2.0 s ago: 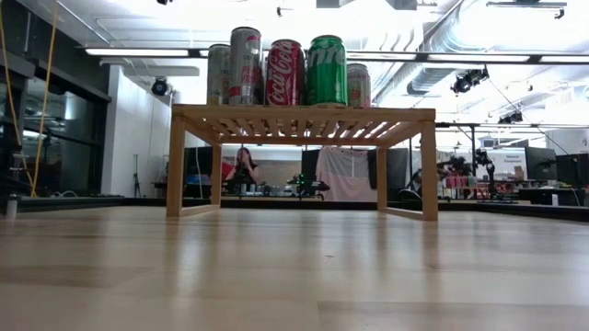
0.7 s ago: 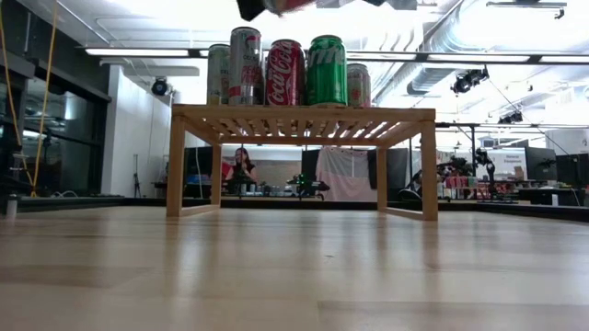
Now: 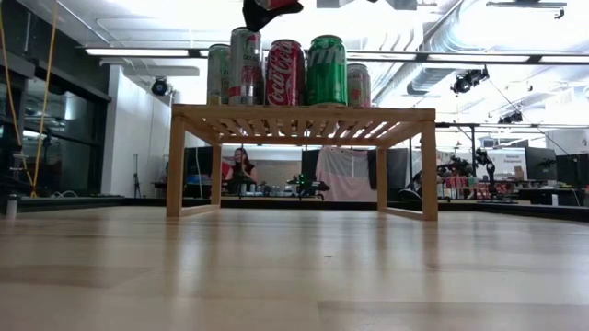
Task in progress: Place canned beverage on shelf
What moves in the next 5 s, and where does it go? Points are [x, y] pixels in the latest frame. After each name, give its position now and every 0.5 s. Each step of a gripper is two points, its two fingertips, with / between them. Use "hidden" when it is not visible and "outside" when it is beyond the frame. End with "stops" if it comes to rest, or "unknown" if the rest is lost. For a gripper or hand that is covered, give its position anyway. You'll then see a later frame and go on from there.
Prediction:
pink and white can: [276, 0] hidden hidden hidden hidden hidden hidden [443, 4] [421, 22] [391, 51] [368, 75]
robot's left gripper: [301, 10]/outside [278, 21]/outside outside outside outside outside outside outside outside outside outside
robot's right gripper: outside outside outside outside outside outside outside outside outside/[415, 21] [370, 43]/[377, 60] [355, 57]/[365, 70]

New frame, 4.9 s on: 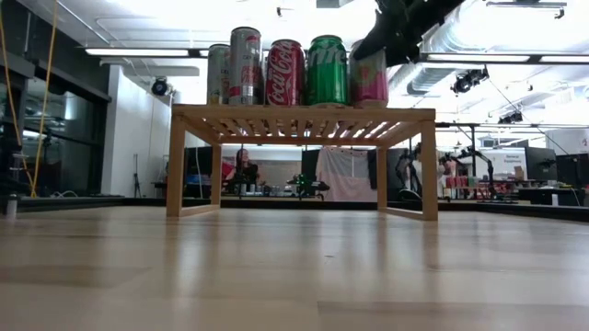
robot's left gripper: outside outside outside outside outside outside outside [163, 25]/[163, 25] [165, 38]/[165, 38] [165, 38]/[164, 38] [157, 67]/[157, 66]
robot's right gripper: [356, 59]/[366, 71] [345, 67]/[354, 79] [347, 67]/[359, 82] [363, 37]/[374, 56] outside outside outside outside outside outside [478, 31]/[478, 31]

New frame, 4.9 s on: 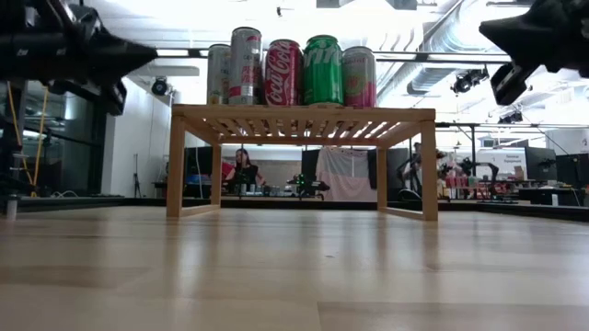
robot's left gripper: [159, 52]/[159, 52] [149, 74]/[149, 74] stops
robot's right gripper: [479, 29]/[479, 29] [466, 78]/[466, 78] [459, 95]/[459, 95] [461, 78]/[461, 78] stops

